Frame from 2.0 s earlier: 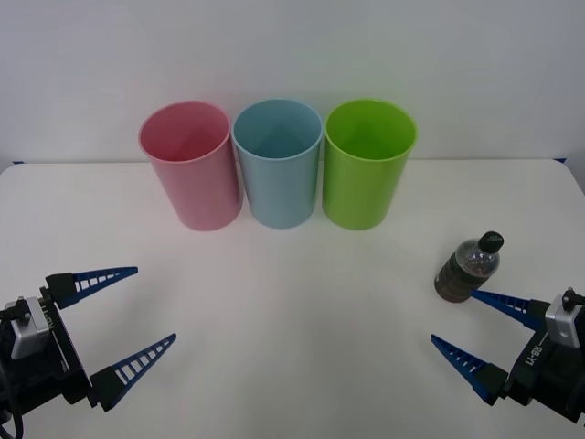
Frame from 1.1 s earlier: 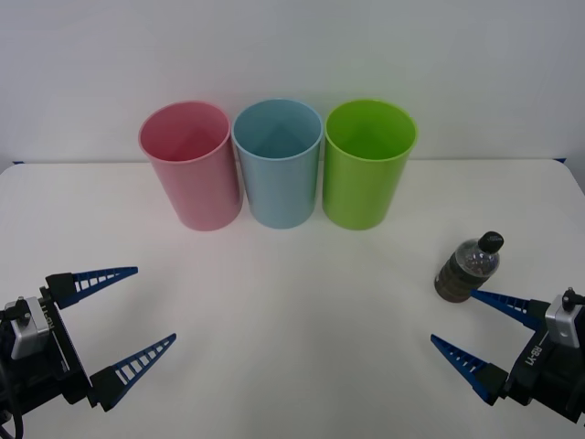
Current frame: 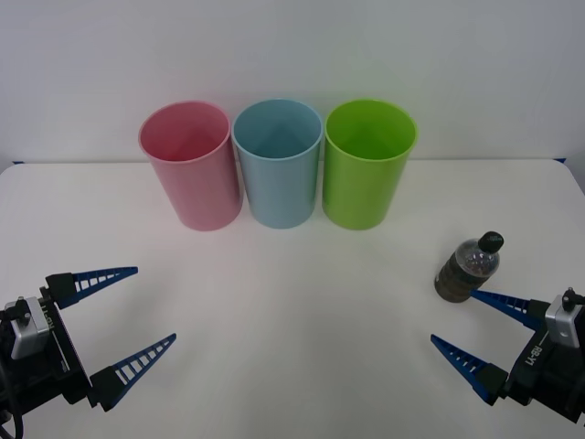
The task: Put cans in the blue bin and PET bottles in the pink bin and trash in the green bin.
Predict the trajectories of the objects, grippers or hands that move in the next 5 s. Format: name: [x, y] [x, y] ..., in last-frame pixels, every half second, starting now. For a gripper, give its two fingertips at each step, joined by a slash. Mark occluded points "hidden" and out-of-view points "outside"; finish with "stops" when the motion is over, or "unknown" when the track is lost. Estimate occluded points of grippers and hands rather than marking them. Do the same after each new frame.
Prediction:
robot's right gripper: [436, 337]/[472, 295] [437, 334]/[473, 292] [484, 345]/[519, 301] [502, 349]/[539, 309] [483, 328]/[524, 297] [446, 299]/[489, 275] [425, 274]/[469, 256] [427, 280]/[471, 265] [427, 274]/[471, 263] [438, 266]/[469, 257] [445, 264]/[458, 259]

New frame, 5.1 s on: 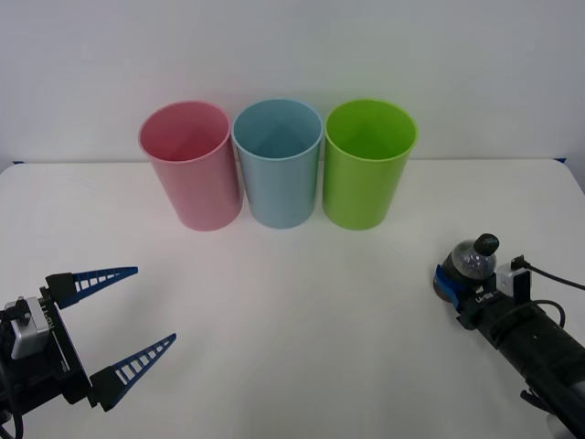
PET bottle with black cap: [465, 269] [456, 247] [468, 210] [457, 164] [379, 106] [304, 65] [234, 57] [192, 56] [183, 66] [180, 74] [182, 98]
robot's right gripper: [443, 264]/[457, 259] [422, 246]/[435, 238] [438, 223]/[451, 212] [422, 162]/[436, 149] [350, 96]/[365, 86] [260, 62]/[276, 54] [192, 57]/[209, 51] [163, 52]/[180, 47] [156, 67]/[173, 61] [160, 84]/[176, 78] [150, 94]/[187, 78]

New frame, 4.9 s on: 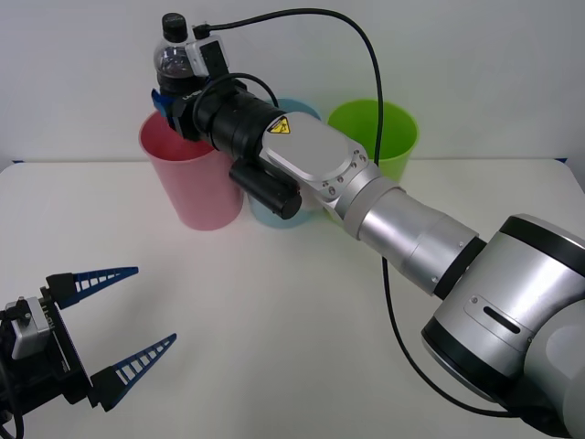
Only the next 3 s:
PET bottle with black cap: [180, 80] [188, 146] [191, 167] [190, 168] [195, 166] [200, 167] [200, 167]
robot's right gripper: [156, 90]/[182, 79] [142, 98]/[195, 75] [139, 93]/[194, 70] [159, 64]/[212, 43] [244, 101]/[285, 72] [341, 210]/[370, 164] [403, 284]/[426, 231]

